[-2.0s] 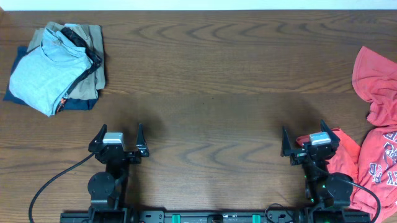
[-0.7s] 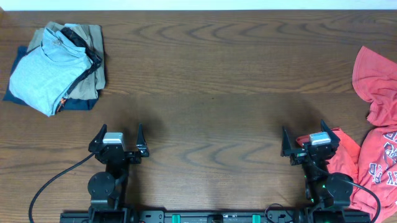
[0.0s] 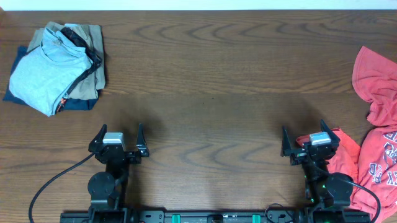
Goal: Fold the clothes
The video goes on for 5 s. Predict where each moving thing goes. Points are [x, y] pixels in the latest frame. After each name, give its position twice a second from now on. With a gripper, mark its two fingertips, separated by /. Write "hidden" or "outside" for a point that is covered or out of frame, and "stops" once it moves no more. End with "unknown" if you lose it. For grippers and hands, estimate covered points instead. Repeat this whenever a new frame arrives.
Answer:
red soccer t-shirt: [377, 139] [377, 139] [377, 139] [377, 139] [377, 139] [373, 138] [350, 132] [321, 125] [313, 123] stops
robot's left gripper: [107, 126]/[140, 126] [108, 127]/[140, 126] [110, 120]/[142, 119] [124, 119]/[153, 118] [125, 120]/[154, 119] [125, 120]/[154, 119] [125, 117]/[154, 116] [125, 116]/[154, 112] [150, 115]/[177, 112] [200, 128]/[224, 131] [226, 131]/[227, 131]
robot's right gripper: [284, 127]/[319, 121] [284, 127]/[317, 122] [286, 128]/[319, 127] [288, 124]/[319, 126] [311, 144]/[341, 157] [315, 147]/[315, 147] [240, 109]/[240, 109] [233, 117]/[256, 111] [284, 124]/[312, 131] [285, 127]/[313, 134] [287, 131]/[315, 139]

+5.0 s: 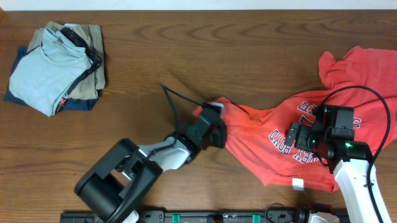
red soccer t-shirt: [313, 123] [269, 106] [246, 100] [238, 101] [230, 102] [227, 103] [226, 104] [224, 108] [221, 111] stops
robot's left gripper: [224, 129]/[224, 129] [138, 62]/[159, 55] [169, 127]/[194, 121] [201, 144]/[203, 144] [132, 130]/[146, 123] [159, 146]/[178, 138] [188, 150]/[204, 145] [198, 148]/[198, 148] [148, 155]/[149, 155] [134, 156]/[135, 156] [140, 158]/[143, 156]
robot's right gripper: [287, 132]/[316, 140] [292, 133]/[321, 142] [292, 133]/[322, 142] [292, 134]/[322, 143] [293, 132]/[322, 141] [292, 134]/[321, 143] [292, 134]/[321, 143] [292, 135]/[321, 144] [298, 139]/[327, 151] [309, 142]/[334, 161] [310, 146]/[331, 162]

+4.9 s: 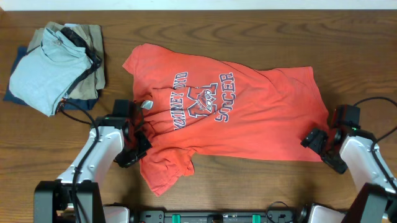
red soccer t-shirt: [220, 113] [221, 115] [221, 115] [221, 114] [218, 111] [204, 110] [189, 109] [174, 121] stops
robot's left gripper: [140, 157]/[141, 156] [134, 167]/[150, 158] [141, 161]/[157, 152] [156, 154]/[157, 153] [153, 118]/[154, 118] [128, 87]/[129, 87] [99, 62]/[100, 61] [123, 61]/[124, 61] [126, 68]/[127, 68] stops
robot's right gripper: [309, 144]/[333, 163] [318, 152]/[319, 153] [319, 152]/[320, 153] [319, 152]/[319, 152] [323, 137]/[323, 137] [358, 113]/[358, 113] outside [344, 101]/[348, 103] [263, 128]/[276, 128] [228, 160]/[240, 159] [230, 161]/[243, 163]

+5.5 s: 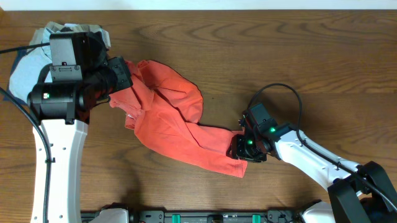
red soccer t-shirt: [174, 121] [174, 121] [174, 121] [174, 121] [174, 121] [174, 121] [174, 121] [181, 117] [216, 101] [253, 93] [245, 100]
robot's left gripper: [127, 70]/[127, 69] [127, 70]/[127, 70] [127, 70]/[127, 70] [127, 70]/[127, 70] [127, 70]/[127, 70] [127, 70]/[127, 70] [127, 71]/[127, 71] [126, 69]/[127, 69] [120, 63]/[121, 63] [90, 52]/[91, 52] [91, 34]/[92, 34]
robot's right gripper: [227, 155]/[239, 157] [230, 163]/[241, 166] [226, 157]/[238, 160] [226, 153]/[235, 155] [228, 150]/[237, 153] [225, 151]/[234, 154] [235, 150]/[235, 150] [242, 134]/[242, 134] [318, 82]/[318, 82] outside outside

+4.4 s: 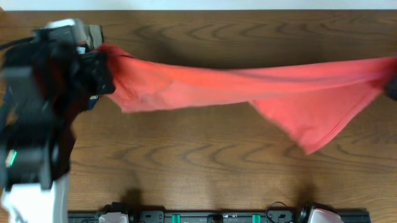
red soccer t-shirt: [254, 92] [247, 99] [244, 72] [219, 26] [199, 26] [236, 69] [243, 86] [239, 94] [241, 82] [240, 79] [239, 79]
robot's left gripper: [101, 52]/[102, 52] [81, 48]/[82, 48] outside outside outside [161, 93]/[161, 93] [157, 134]/[158, 134] [151, 135]/[152, 134] [156, 103]/[157, 103] [156, 92]/[156, 92] [150, 86]/[160, 84]
robot's right gripper: outside outside [390, 17]/[390, 17] outside outside [355, 109]/[355, 109] [352, 146]/[352, 146] [362, 146]/[362, 146] [359, 125]/[359, 125] [358, 106]/[358, 106] [339, 85]/[347, 91]

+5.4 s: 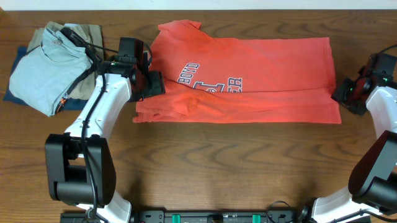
red soccer t-shirt: [238, 78] [238, 78] [239, 79] [242, 81] [243, 88] [244, 97] stops
robot's left gripper: [146, 91]/[163, 87] [145, 105]/[163, 101] [139, 120]/[157, 116] [142, 122]/[149, 121] [144, 124]/[145, 124] [139, 142]/[141, 141] [129, 141]/[133, 140] [126, 127]/[132, 124] [167, 121]/[180, 123] [190, 132]/[205, 138] [194, 133]/[208, 139]
robot's right gripper: [336, 95]/[346, 102] [330, 111]/[342, 119] [337, 121]/[337, 121] [340, 123]/[340, 123] [342, 128]/[342, 128] [350, 135]/[350, 135] [350, 135]/[352, 137] [348, 133]/[360, 141] [347, 116]/[361, 127] [343, 118]/[357, 128] [343, 118]/[357, 129]

